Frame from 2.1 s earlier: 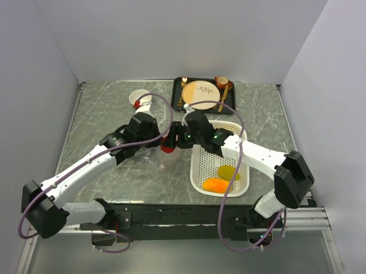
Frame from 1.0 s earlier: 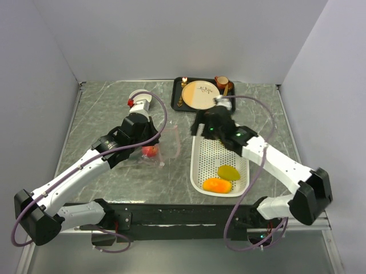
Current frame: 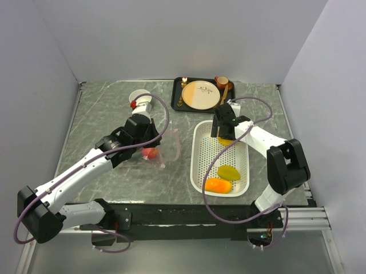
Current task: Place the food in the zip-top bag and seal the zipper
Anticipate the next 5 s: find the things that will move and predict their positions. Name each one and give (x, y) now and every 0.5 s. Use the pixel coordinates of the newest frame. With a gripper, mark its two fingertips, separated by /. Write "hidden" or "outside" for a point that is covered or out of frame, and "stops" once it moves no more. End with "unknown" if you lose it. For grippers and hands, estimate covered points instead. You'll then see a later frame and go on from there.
yellow pear: (225, 139) (225, 139) (225, 139) (220, 138) (209, 135) (187, 140) (174, 143) (162, 145) (161, 147) (164, 149) (165, 150)
robot's right gripper: (218, 135)/(236, 138) (221, 134)/(233, 136) (221, 135)/(231, 137) (218, 137)/(227, 139) (210, 134)/(217, 136) (188, 140)/(195, 140) (174, 143)/(181, 143) (162, 142)/(169, 142) (166, 138)/(181, 138) (201, 145)/(220, 148) (217, 167)/(235, 174)

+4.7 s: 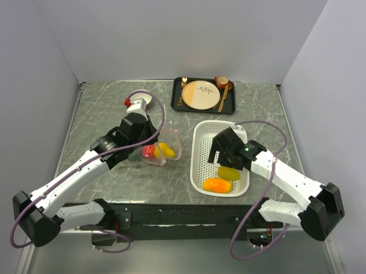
yellow-green starfruit: (229, 172) (225, 171) (222, 170) (217, 171) (214, 172) (212, 172) (211, 172) (214, 172) (216, 177) (219, 185) (222, 190)
orange mango: (217, 186) (217, 186) (217, 186) (217, 186) (217, 186) (217, 186) (217, 186) (217, 186) (212, 192) (207, 197) (205, 196)
white perforated basket: (220, 158) (220, 158) (220, 158) (220, 158) (220, 158) (220, 158) (220, 158) (220, 158) (218, 164) (217, 170) (216, 172)
robot's right gripper: (211, 160)/(231, 165) (218, 168)/(236, 175) (219, 162)/(232, 168) (212, 157)/(230, 164) (207, 162)/(224, 170) (205, 164)/(221, 170) (205, 161)/(224, 165) (206, 170)/(225, 168) (205, 172)/(221, 168) (207, 170)/(218, 168) (210, 173)/(229, 172)

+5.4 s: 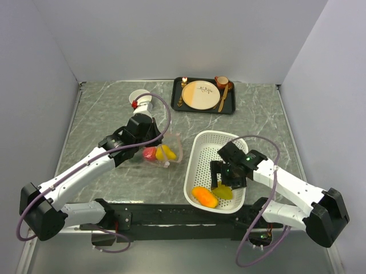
yellow-green starfruit: (222, 191) (225, 189) (222, 176) (207, 151) (185, 148) (172, 148) (169, 147) (173, 149) (177, 152) (176, 151) (171, 148)
robot's right gripper: (212, 188)/(231, 188) (217, 190)/(232, 190) (218, 179)/(230, 180) (200, 142)/(211, 144) (173, 142)/(183, 143) (162, 145)/(172, 146) (153, 139)/(165, 141) (158, 141)/(170, 141) (167, 147)/(178, 147) (178, 147)/(193, 147) (173, 155)/(187, 156)

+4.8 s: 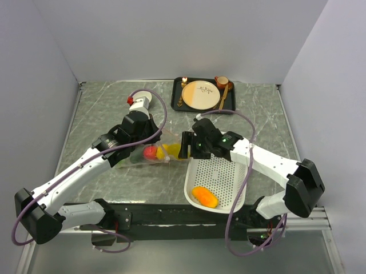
yellow-green starfruit: (176, 150) (165, 146) (157, 145) (153, 143) stops
orange mango: (205, 196) (205, 196) (205, 196) (205, 196) (205, 196) (205, 196) (203, 179) (202, 177) (202, 178) (200, 177) (202, 165)
white perforated basket: (216, 172) (216, 172) (216, 172) (216, 172) (216, 172) (216, 172) (213, 160) stops
robot's right gripper: (179, 156)/(194, 157) (167, 152)/(178, 153) (151, 142)/(163, 142) (170, 137)/(186, 137) (200, 161)/(218, 163) (209, 141)/(225, 145) (203, 124)/(219, 126) (206, 150)/(224, 156) (198, 168)/(215, 176) (200, 172)/(209, 176) (203, 163)/(211, 167)

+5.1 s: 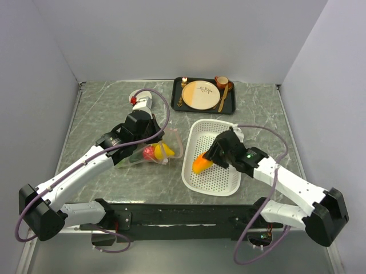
orange mango: (203, 162) (196, 140) (173, 142) (155, 149) (143, 155) (141, 156) (138, 157) (138, 157) (138, 157) (140, 155) (143, 155)
white perforated basket: (213, 158) (213, 158) (213, 158) (213, 158) (213, 158) (213, 158) (219, 158) (225, 157) stops
robot's left gripper: (163, 132)/(163, 132) (163, 132)/(163, 132) (163, 132)/(163, 132) (163, 133)/(163, 133) (162, 132)/(162, 132) (161, 132)/(161, 132) (154, 131)/(154, 131) (154, 131)/(154, 131) (155, 131)/(155, 131) (165, 133)/(165, 133) (172, 132)/(173, 132)
robot's right gripper: (205, 156)/(213, 160) (199, 134)/(206, 139) (175, 134)/(182, 139) (153, 143)/(160, 146) (158, 144)/(171, 148) (172, 144)/(185, 147) (171, 152)/(184, 154) (176, 149)/(188, 152) (175, 151)/(175, 151) (173, 137)/(173, 137) (173, 131)/(173, 131)

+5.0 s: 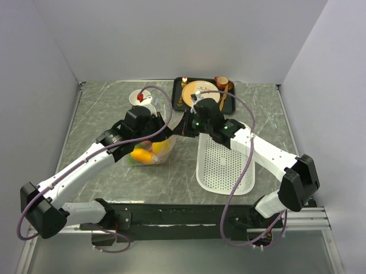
clear zip-top bag: (152, 144) (156, 140) (161, 139) (164, 138) (165, 139) (166, 138) (167, 139) stops
red apple: (149, 149) (152, 147) (158, 145) (162, 145) (165, 146) stops
yellow pear: (161, 148) (162, 149) (166, 146) (171, 145) (173, 146) (172, 146) (171, 148) stops
yellow-green starfruit: (160, 139) (165, 134) (168, 129) (170, 128) (172, 131) (172, 131) (173, 132) (173, 134) stops
orange mango: (143, 155) (147, 154) (151, 154) (154, 153) (155, 153) (154, 153) (152, 152) stops
pink peach: (145, 139) (148, 135) (151, 135) (151, 135) (152, 135) (152, 135) (153, 135) stops
dark green avocado: (138, 151) (143, 147) (146, 145) (149, 144) (150, 144) stops
robot's left gripper: (172, 132)/(173, 132) (154, 127)/(166, 125) (139, 149)/(156, 146) (150, 163)/(159, 153) (163, 156)/(166, 145) (171, 160)/(173, 151) (173, 159)/(174, 152) (168, 156)/(168, 152) (169, 155)/(169, 155) stops
robot's right gripper: (173, 131)/(173, 131) (176, 127)/(176, 127) (181, 123)/(181, 123) (184, 124)/(184, 124) (185, 128)/(185, 128) (185, 129)/(185, 129) (187, 130)/(187, 130) (188, 133)/(188, 133) (188, 134)/(188, 134) (196, 137)/(205, 140) (176, 161)/(183, 163)

